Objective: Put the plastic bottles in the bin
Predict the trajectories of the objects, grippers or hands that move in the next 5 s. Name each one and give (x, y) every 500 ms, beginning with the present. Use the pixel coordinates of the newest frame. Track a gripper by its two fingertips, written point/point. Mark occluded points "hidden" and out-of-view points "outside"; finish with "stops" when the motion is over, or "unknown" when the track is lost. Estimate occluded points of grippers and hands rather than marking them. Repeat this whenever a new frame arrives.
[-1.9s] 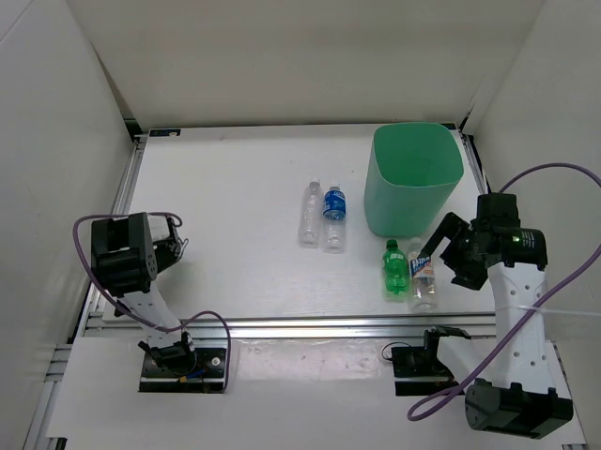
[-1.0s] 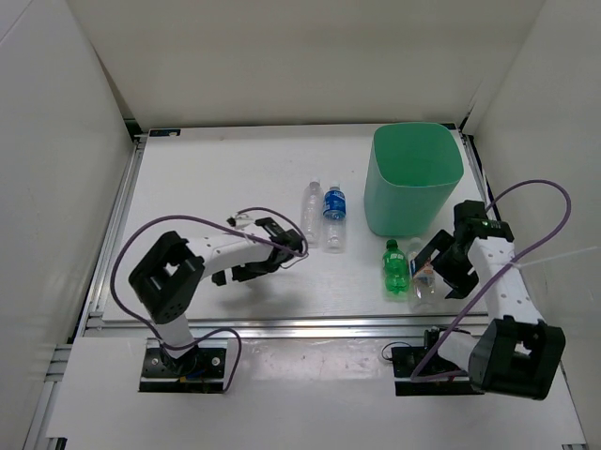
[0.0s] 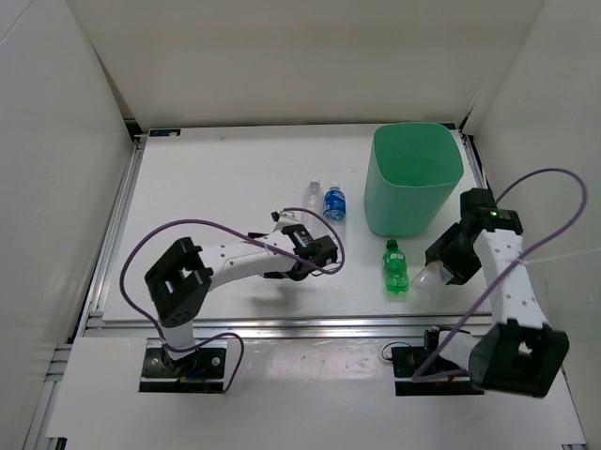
clear bottle with orange and blue label: (439, 265) (471, 134) (405, 180) hidden hidden hidden hidden hidden hidden hidden hidden
green plastic bottle: (395, 268) (395, 268) (395, 268) (395, 268) (395, 268) (396, 268) (398, 267) (399, 267) (400, 267) (406, 259) (412, 222)
robot's left gripper: (242, 265)/(273, 267) (242, 236)/(278, 236) (244, 222)/(277, 221) (248, 221)/(278, 214) (254, 229)/(283, 221) (250, 238)/(279, 229) (248, 239)/(277, 230) (250, 239)/(279, 229) (248, 251)/(277, 242) stops
robot's right gripper: (429, 265)/(447, 282) (453, 138)/(473, 157) (408, 139)/(440, 159) (400, 229)/(432, 244) (387, 262)/(419, 276) (390, 269)/(408, 276) (398, 230)/(407, 235) (388, 268)/(420, 283) (383, 273)/(412, 287) (393, 274)/(409, 282) (408, 204)/(425, 218)

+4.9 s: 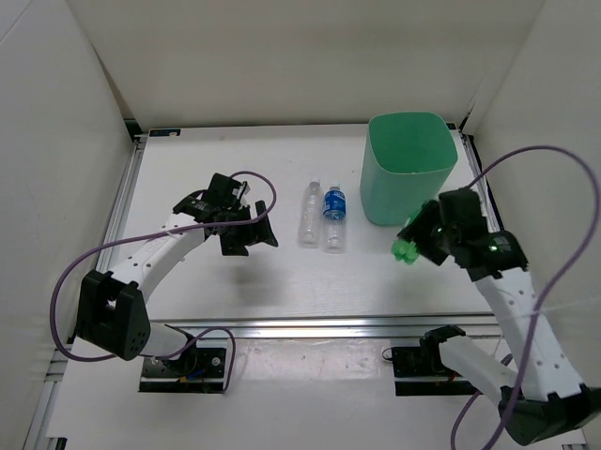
green plastic bottle: (415, 233) (404, 189) (398, 168) stops
clear unlabelled bottle: (311, 214) (311, 214) (311, 214) (311, 214) (310, 215) (315, 159) (343, 100) (383, 103) (394, 125) (402, 146) (409, 157)
robot's left gripper: (248, 252)/(276, 243) (248, 250)/(277, 241) (255, 192)/(284, 180) (290, 206)/(316, 198) (299, 212)/(320, 205) (304, 195)/(321, 186) (331, 76)/(341, 63) (377, 102)/(391, 92) (382, 120)/(403, 114) (337, 150)/(367, 153) (314, 205)/(340, 204)
robot's right gripper: (400, 235)/(417, 248) (402, 113)/(420, 126) (421, 134)/(448, 158) (409, 158)/(433, 177) (413, 165)/(439, 181) (422, 172)/(449, 191) (435, 178)/(465, 200) (450, 188)/(483, 210) (461, 198)/(496, 221) (456, 201)/(490, 225) (448, 208)/(481, 231)

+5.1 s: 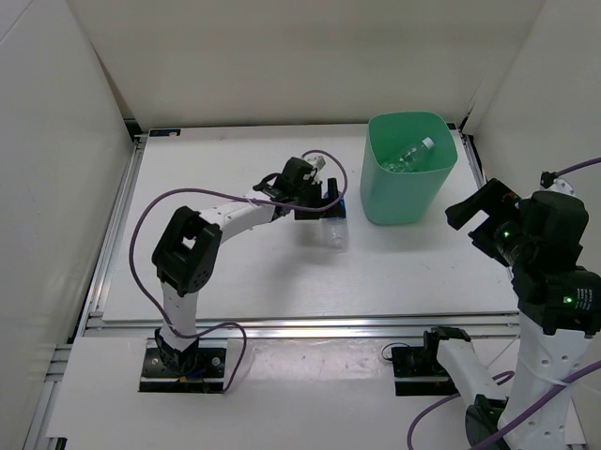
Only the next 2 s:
clear bottle with blue label: (334, 217) (339, 216) (344, 144) (393, 80) (424, 172)
robot's left gripper: (318, 216)/(344, 214) (332, 226)/(353, 220) (339, 159)/(355, 152) (391, 102)/(411, 103) (364, 121)/(396, 126)
robot's right gripper: (449, 208)/(481, 232) (459, 222)/(494, 247) (455, 228)/(491, 253) stops

